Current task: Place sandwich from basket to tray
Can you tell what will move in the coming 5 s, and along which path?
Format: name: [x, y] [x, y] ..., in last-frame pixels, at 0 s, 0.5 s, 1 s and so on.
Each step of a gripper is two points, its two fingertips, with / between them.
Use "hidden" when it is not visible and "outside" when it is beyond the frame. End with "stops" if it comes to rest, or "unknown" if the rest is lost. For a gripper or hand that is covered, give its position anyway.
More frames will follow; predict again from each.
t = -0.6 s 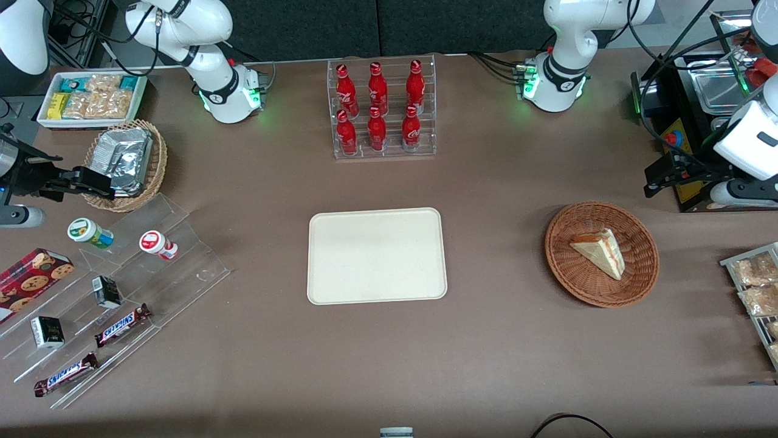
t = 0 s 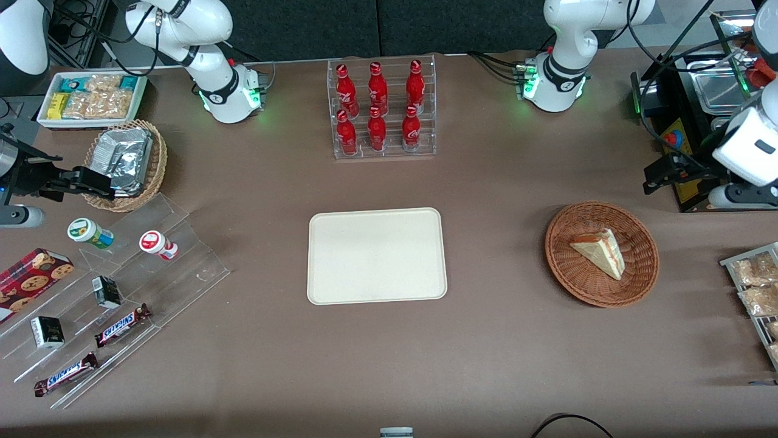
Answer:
triangular sandwich: [602, 252] [602, 252] [602, 252] [602, 252] [602, 252] [602, 252] [612, 258] [553, 258] [480, 257] [408, 256] [386, 254]
gripper: [648, 190]/[697, 190] [630, 226]/[665, 207] [602, 253]/[627, 228] [595, 253]/[617, 229] [589, 258]/[611, 235] [592, 257]/[607, 241] [607, 258]/[615, 250] [565, 260]/[571, 256] [458, 237]/[465, 235] [398, 242]/[404, 242] [378, 244]/[384, 244]

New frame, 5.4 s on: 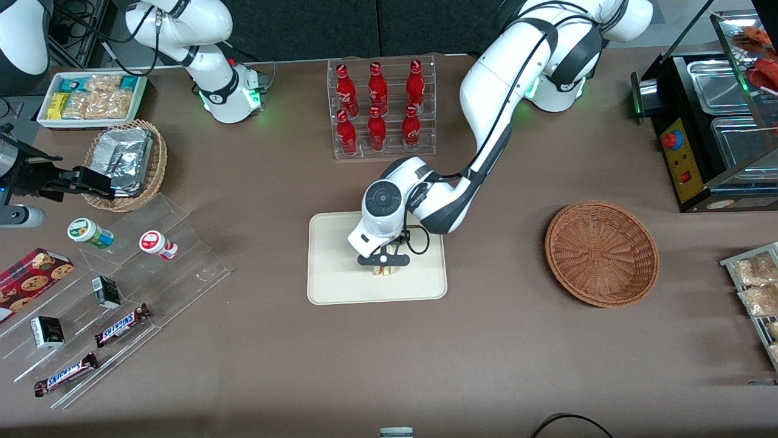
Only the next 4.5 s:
gripper: [382, 244]/[387, 244] [371, 249]/[393, 249] [414, 238]/[452, 233] [498, 230]/[536, 228] [591, 207]/[631, 207] [629, 188]/[674, 187] [653, 178]/[703, 177] [662, 170]/[714, 168] [664, 160]/[717, 158] [662, 153]/[713, 151]

